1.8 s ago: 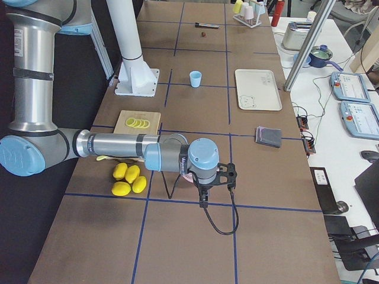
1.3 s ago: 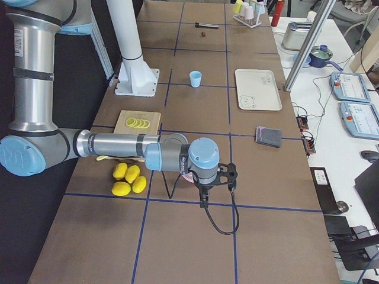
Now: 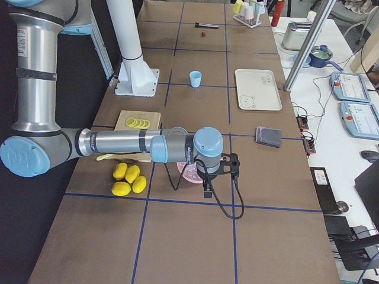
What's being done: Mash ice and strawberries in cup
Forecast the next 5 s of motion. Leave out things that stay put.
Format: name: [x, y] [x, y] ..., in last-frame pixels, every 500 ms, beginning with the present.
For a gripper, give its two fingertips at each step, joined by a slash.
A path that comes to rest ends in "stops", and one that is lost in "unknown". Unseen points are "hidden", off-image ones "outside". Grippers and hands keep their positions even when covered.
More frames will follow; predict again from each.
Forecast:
robot's right gripper: [207, 174]/[207, 195] [208, 155]/[209, 174] [201, 148]/[204, 165] [194, 154]/[197, 169] [190, 159]/[193, 171] [186, 161]/[189, 172] [185, 164]/[188, 174] [186, 164]/[189, 175] [189, 163]/[192, 173] [189, 164]/[191, 173] [189, 166]/[191, 169]

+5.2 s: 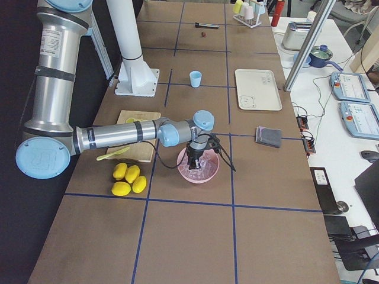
clear ice cube: [195, 169] [198, 164] [203, 150] [213, 116] [215, 90] [205, 81] [196, 72] [194, 73] hidden hidden hidden
robot's right gripper: [189, 165]/[190, 168] [188, 168]/[190, 172] [203, 146]/[205, 150] [218, 107]/[219, 111] [208, 80]/[209, 82] [200, 71]/[200, 73] [197, 70]/[196, 72] [194, 71]/[194, 73] [194, 70]/[194, 73] [195, 67]/[195, 75] [196, 66]/[195, 75]

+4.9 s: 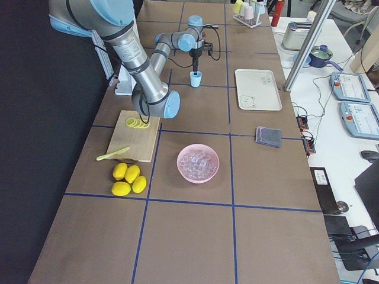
robot's right gripper: [196, 66]/[195, 75] [199, 64]/[199, 73] [204, 71]/[203, 81] [205, 86]/[205, 98] [203, 108]/[202, 122] [204, 129]/[201, 144] [203, 141]/[199, 155] [200, 147]/[196, 161] [199, 151]/[196, 163] [198, 153]/[195, 164] [196, 154]/[194, 164]

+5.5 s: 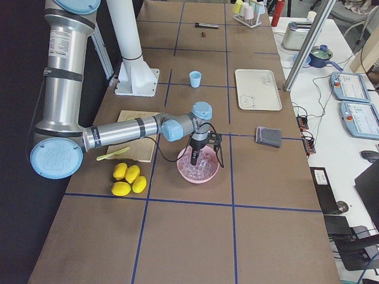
clear ice cube: [194, 165] [195, 160] [196, 149] [200, 124] [203, 99] [204, 79] [200, 73] hidden hidden hidden hidden
robot's right gripper: [196, 155]/[194, 165] [195, 158]/[194, 164] [198, 151]/[198, 154] [210, 124]/[209, 127] [211, 93]/[211, 96] [204, 75]/[204, 77] [198, 69]/[198, 71] [198, 71]/[197, 73] [197, 72]/[197, 74] [197, 71]/[196, 75] [197, 67]/[196, 73]

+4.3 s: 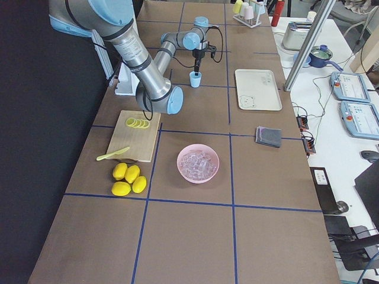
robot's right gripper: [197, 71]/[196, 75] [197, 69]/[196, 75] [200, 61]/[199, 70] [204, 70]/[203, 80] [208, 88]/[207, 100] [210, 115]/[208, 129] [210, 138]/[208, 153] [209, 148]/[207, 163] [206, 154]/[204, 167] [206, 159]/[204, 169] [205, 159]/[203, 169]

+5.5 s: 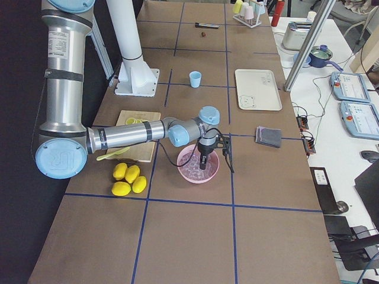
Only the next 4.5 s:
clear ice cube: [202, 169] [202, 169] [203, 165] [205, 151] [207, 137] [207, 121] [201, 99] [196, 78] [194, 72] [194, 73]
robot's right gripper: [204, 159]/[203, 169] [204, 159]/[202, 169] [203, 160]/[202, 169] [203, 160]/[202, 165] [205, 139]/[204, 143] [209, 101]/[209, 105] [200, 77]/[200, 80] [194, 70]/[193, 72] stops

